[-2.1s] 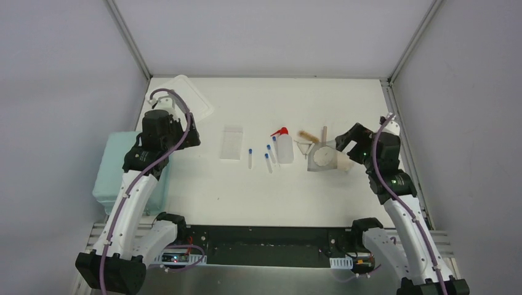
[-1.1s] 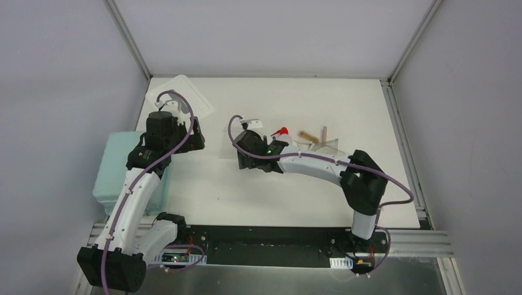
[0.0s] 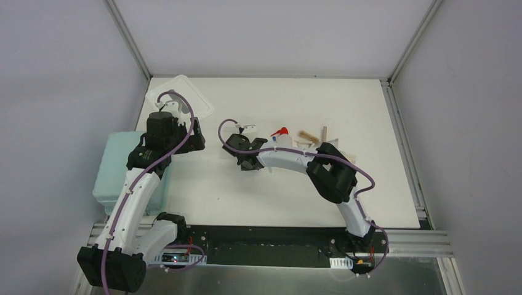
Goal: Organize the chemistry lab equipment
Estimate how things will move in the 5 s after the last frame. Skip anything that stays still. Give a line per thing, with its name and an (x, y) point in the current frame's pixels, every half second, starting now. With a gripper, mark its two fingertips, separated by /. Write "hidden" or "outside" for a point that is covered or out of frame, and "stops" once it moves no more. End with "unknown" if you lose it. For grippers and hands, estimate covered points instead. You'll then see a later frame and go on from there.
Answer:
blue-capped test tube: hidden hidden (260, 160) (254, 163) (248, 167) (245, 169) (243, 165) (241, 161) hidden hidden hidden
robot's left gripper: (179, 142)/(204, 139) (179, 142)/(204, 139) (205, 141)/(223, 135) (236, 154)/(247, 145) (241, 155)/(246, 150) (243, 157)/(246, 154) (245, 158)/(246, 157) (236, 144)/(237, 143) (227, 114)/(228, 114) (242, 117)/(244, 117) (240, 116)/(241, 116)
robot's right gripper: (249, 165)/(255, 164) (253, 163)/(253, 163) (262, 169)/(262, 169) (250, 177)/(250, 177) (249, 178)/(249, 178) (249, 177)/(249, 177) (249, 176)/(249, 176) (245, 176)/(263, 166) (271, 161)/(292, 158) (279, 162)/(300, 160) (279, 162)/(300, 161)

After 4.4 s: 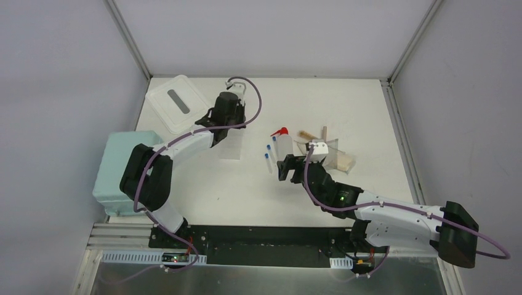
robot's left gripper: (242, 117)/(244, 117) (240, 116)/(241, 116) (240, 116)/(241, 116) (239, 118)/(240, 119) (238, 120)/(239, 120) (238, 123)/(239, 123) (238, 125)/(239, 125) (236, 125)/(240, 126) (222, 125)/(243, 127) (200, 137)/(221, 130) (198, 147)/(220, 144)
robot's right gripper: (278, 162)/(300, 160) (279, 162)/(300, 161) (279, 162)/(300, 161) (278, 162)/(300, 161) (278, 163)/(299, 162) (278, 162)/(299, 162) (278, 162)/(299, 162) (277, 162)/(299, 162) (277, 163)/(299, 162) (261, 163)/(274, 162) (262, 165)/(272, 164)

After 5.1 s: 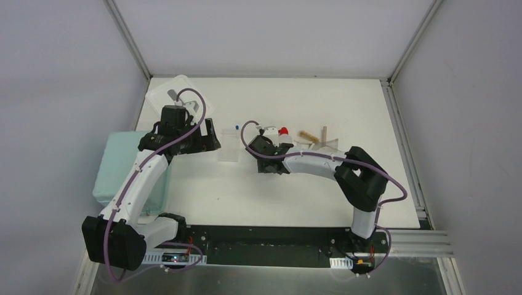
robot's left gripper: (198, 148)/(220, 145) (197, 148)/(219, 145) (205, 150)/(226, 149) (228, 154)/(247, 150) (245, 156)/(256, 152) (254, 154)/(258, 153) (256, 154)/(257, 153) (249, 149)/(252, 148) (223, 126)/(226, 126) (225, 115)/(228, 115) (229, 116)/(232, 116)
robot's right gripper: (264, 166)/(272, 165) (268, 167)/(271, 167) (268, 167)/(268, 167) (256, 173)/(257, 173) (257, 170)/(257, 170) (258, 170)/(258, 169) (259, 170)/(259, 169) (256, 172)/(270, 165) (264, 168)/(281, 162) (272, 167)/(289, 163) (276, 166)/(294, 162)

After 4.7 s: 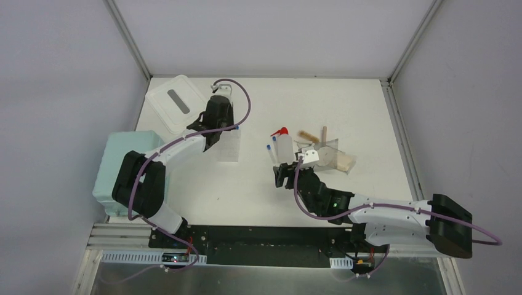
robot's left gripper: (229, 118)/(231, 118) (230, 116)/(232, 116) (231, 116)/(233, 116) (229, 118)/(232, 118) (230, 119)/(233, 119) (231, 122)/(234, 123) (232, 123)/(235, 123) (229, 123)/(235, 124) (212, 118)/(229, 119) (195, 127)/(217, 124) (193, 139)/(215, 137)
robot's right gripper: (274, 167)/(292, 163) (277, 166)/(294, 162) (277, 166)/(295, 163) (277, 166)/(295, 163) (277, 166)/(295, 163) (277, 167)/(295, 163) (276, 167)/(295, 164) (276, 168)/(296, 164) (275, 164)/(294, 161) (268, 156)/(278, 154) (268, 155)/(276, 154)

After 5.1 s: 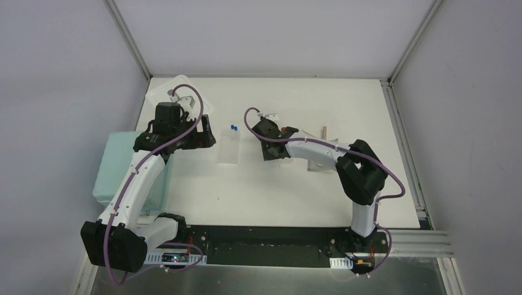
blue-capped test tube: hidden hidden hidden hidden (247, 163) (247, 165) (248, 165) (245, 161) (228, 135) hidden hidden
robot's left gripper: (193, 141)/(215, 140) (193, 141)/(215, 139) (193, 141)/(215, 139) (200, 139)/(220, 136) (230, 148)/(243, 141) (241, 155)/(248, 151) (244, 156)/(247, 154) (245, 156)/(246, 155) (218, 124)/(221, 123) (211, 125)/(213, 124) (219, 121)/(222, 121)
robot's right gripper: (269, 156)/(276, 154) (273, 159)/(277, 158) (272, 159)/(275, 159) (271, 162)/(273, 162) (251, 171)/(253, 170) (250, 171)/(252, 170) (250, 172)/(252, 171) (245, 176)/(258, 165) (255, 167)/(275, 155) (293, 136)/(317, 137) (302, 133)/(325, 137)

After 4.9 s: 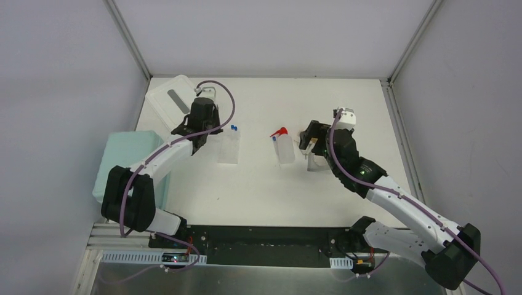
robot's left gripper: (216, 123)/(219, 123) (225, 121)/(227, 121) (228, 122)/(231, 122) (225, 122)/(228, 123) (225, 122)/(228, 123) (226, 122)/(228, 122) (226, 122)/(228, 123) (225, 124)/(228, 125) (226, 125)/(228, 125) (226, 128)/(228, 129) (223, 128)/(230, 130)

